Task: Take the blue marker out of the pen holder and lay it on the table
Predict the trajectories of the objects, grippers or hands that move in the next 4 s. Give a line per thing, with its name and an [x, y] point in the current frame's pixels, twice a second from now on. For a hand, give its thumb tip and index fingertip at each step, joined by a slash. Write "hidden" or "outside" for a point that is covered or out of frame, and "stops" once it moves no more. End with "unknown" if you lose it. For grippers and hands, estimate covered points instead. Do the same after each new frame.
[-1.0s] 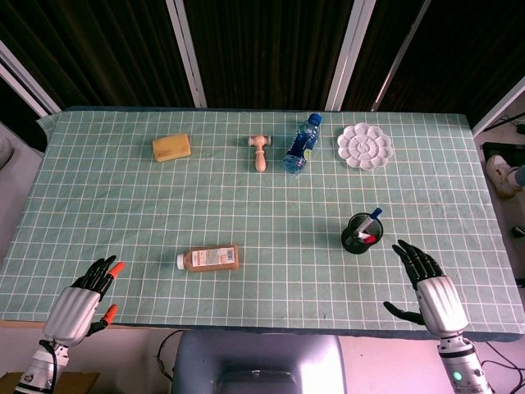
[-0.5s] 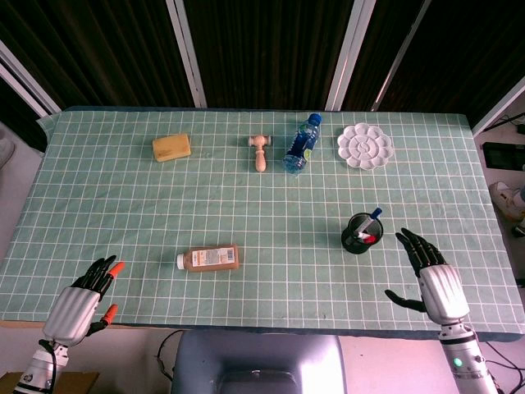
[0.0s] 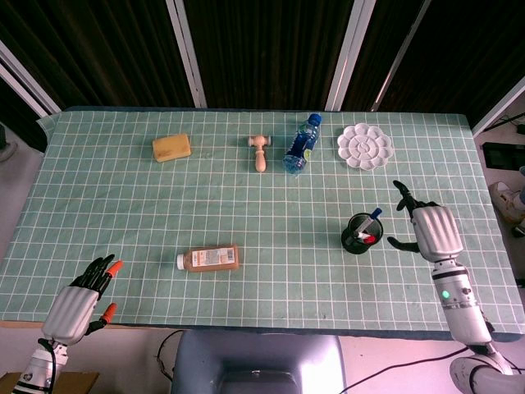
blue marker: [366, 224] [366, 224] [366, 223] [365, 221] [367, 223] [364, 220] [344, 205] [315, 201] [301, 218]
black mesh pen holder: [362, 233] [362, 233] [362, 233] [362, 231] [362, 231] [358, 230] [342, 227] stops
red marker: [363, 238] [363, 238] [364, 238] [368, 236] [368, 236] [364, 235] [343, 230] stops
right robot hand: [388, 238]/[398, 209] [366, 225]/[362, 199] [369, 221]/[370, 204] [373, 220]/[374, 207] [378, 221]/[378, 211] [377, 219]/[378, 210] [361, 208]/[363, 197] [334, 203]/[337, 191] [329, 214]/[338, 201]

